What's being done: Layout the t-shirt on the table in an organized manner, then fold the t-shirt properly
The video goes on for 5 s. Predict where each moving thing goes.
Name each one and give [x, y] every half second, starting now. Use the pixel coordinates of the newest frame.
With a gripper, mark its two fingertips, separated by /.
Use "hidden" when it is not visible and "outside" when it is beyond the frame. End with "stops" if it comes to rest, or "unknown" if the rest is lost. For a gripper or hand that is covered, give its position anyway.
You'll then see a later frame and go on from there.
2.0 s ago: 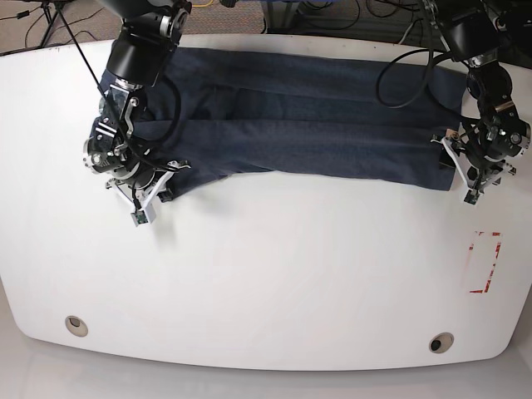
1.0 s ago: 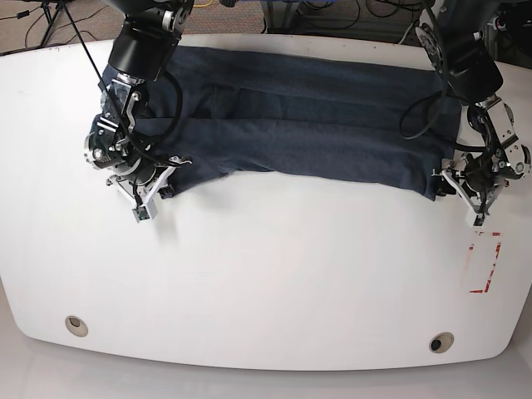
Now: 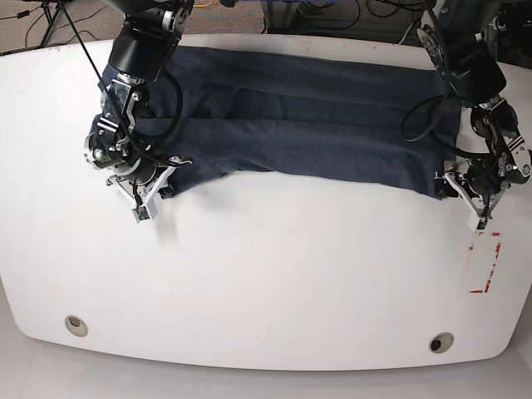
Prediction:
dark blue t-shirt: [280, 119] [280, 120] [280, 120] [285, 130] [289, 127] [288, 120] [285, 116] [282, 113] [278, 106] [273, 105] [273, 105]
robot's left gripper: [460, 201]/[440, 198] [451, 198]/[433, 196] [437, 197]/[435, 197] [454, 216]/[452, 215] [467, 204]/[465, 203] [467, 165]/[465, 165] [471, 140]/[469, 139] [470, 137]/[468, 136] [475, 135]/[473, 134] [483, 131]/[462, 121] [487, 160]/[464, 148]
robot's right gripper: [171, 192]/[169, 192] [171, 192]/[169, 193] [171, 192]/[169, 193] [153, 209]/[151, 210] [131, 190]/[129, 190] [132, 145]/[130, 145] [136, 118]/[133, 119] [137, 100]/[135, 101] [143, 84]/[141, 85] [150, 82]/[119, 92] [155, 109]/[128, 117]

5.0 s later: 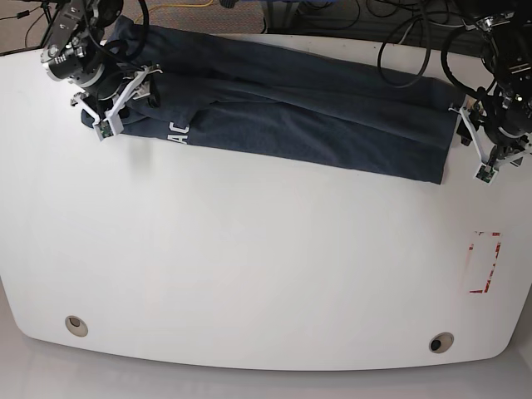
dark blue t-shirt: [273, 105] [273, 105] [273, 105] [271, 118] [270, 132] [269, 135] [269, 135] [269, 135] [270, 134] [258, 136] [235, 139]
robot's left gripper: [487, 160]/[464, 148] [458, 147]/[440, 139] [453, 137]/[439, 132] [453, 138]/[440, 133] [465, 161]/[441, 154] [479, 169]/[453, 167] [460, 148]/[438, 148] [435, 154]/[416, 150] [430, 147]/[427, 146] [397, 162]/[394, 159] [304, 180]/[301, 176]
robot's right gripper: [155, 109]/[128, 117] [142, 105]/[127, 109] [136, 106]/[127, 108] [136, 148]/[128, 150] [134, 153]/[125, 155] stops

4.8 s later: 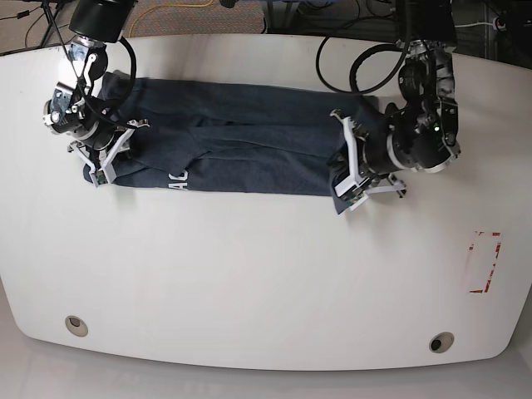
dark blue t-shirt: [238, 139] [231, 140] [225, 140] [223, 140] [223, 140] [223, 140] [223, 140] [223, 140] [224, 140] [231, 141] [234, 142]
robot's left gripper: [334, 173]/[330, 169] [276, 178]/[273, 174] [269, 176]/[262, 168] [244, 187]/[231, 165] [319, 186]/[304, 169] [303, 170]/[291, 153] [254, 148]/[250, 128] [263, 199]/[255, 178] [313, 179]/[306, 168] [329, 161]/[327, 158] [342, 164]/[340, 162]
robot's right gripper: [136, 154]/[127, 156] [137, 154]/[128, 156] [137, 154]/[128, 156] [137, 154]/[128, 156] [137, 154]/[128, 156] [137, 154]/[128, 156] [137, 154]/[128, 156] [137, 154]/[128, 156] [140, 154]/[131, 156] [140, 154]/[130, 157] [123, 179]/[107, 184]

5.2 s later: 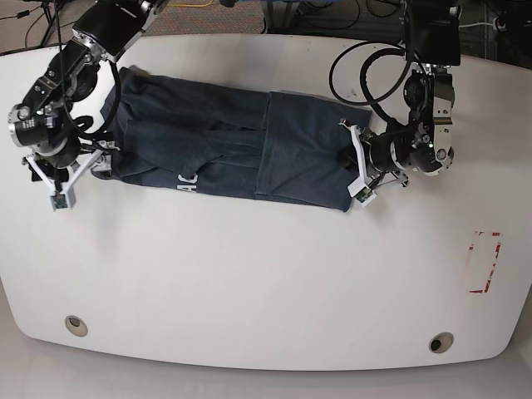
dark blue t-shirt: [234, 142] [243, 143] [245, 143] [251, 144] [253, 144] [246, 154] [256, 169] [266, 172] [266, 171] stops
robot's left gripper: [343, 165]/[341, 163] [357, 167]/[354, 165] [357, 167]/[354, 165] [357, 167]/[354, 165] [356, 167]/[354, 164] [341, 167]/[338, 165] [331, 171]/[328, 170] [322, 168]/[319, 167] [318, 167]/[315, 166] [317, 167]/[314, 166] [315, 166]/[307, 164]
robot's right gripper: [107, 175]/[71, 179] [120, 157]/[87, 148] [131, 143]/[102, 132] [172, 147]/[148, 143] [164, 141]/[161, 141] [164, 163]/[160, 164] [203, 184]/[199, 186] [242, 191]/[238, 193] [262, 180]/[241, 193] [303, 184]/[267, 204] [243, 178]/[207, 197]

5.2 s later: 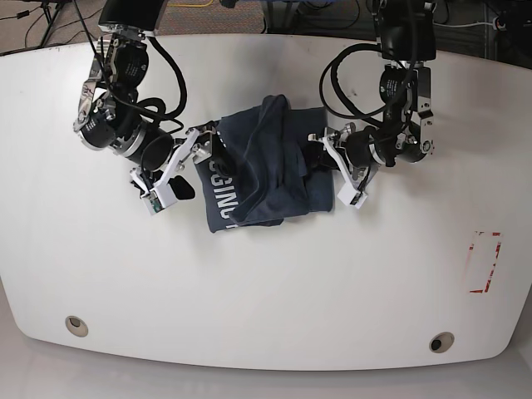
robot's left gripper: [318, 168]/[307, 165] [339, 191]/[324, 187] [426, 205]/[410, 199] [458, 188]/[443, 183] [457, 182]/[442, 177] [458, 182]/[443, 177] [447, 175]/[431, 169] [446, 185]/[430, 178] [421, 190]/[405, 180] [352, 183]/[347, 175] [328, 165]/[325, 161]
robot's right gripper: [233, 176]/[196, 195] [239, 184]/[205, 198] [270, 203]/[239, 218] [306, 187]/[276, 204] [360, 185]/[330, 206] [344, 173]/[314, 200] [291, 157]/[261, 182] [337, 113]/[309, 142] [346, 136]/[316, 166] [267, 205]/[250, 218] [240, 246]/[234, 249]

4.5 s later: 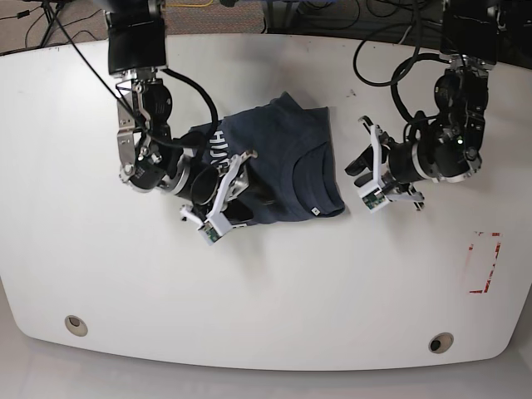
dark blue t-shirt: [266, 165] [266, 165] [264, 166] [262, 168] [270, 170] [273, 170] [273, 170] [280, 172] [286, 174] stops
robot's left gripper: [356, 185]/[348, 175] [330, 166]/[327, 162] [298, 136]/[296, 131] [313, 173]/[311, 169] [329, 234]/[327, 229] [333, 207]/[330, 203] [303, 141]/[300, 137] [322, 154]/[319, 150] [367, 173]/[364, 170] [354, 226]/[350, 223] [263, 231]/[259, 228]
robot's right gripper: [272, 201]/[252, 216] [242, 246]/[236, 249] [226, 219]/[221, 222] [199, 185]/[194, 187] [210, 155]/[205, 157] [205, 182]/[199, 185] [212, 179]/[207, 182] [217, 154]/[212, 157] [235, 147]/[230, 149] [211, 169]/[205, 173] [163, 181]/[157, 184]

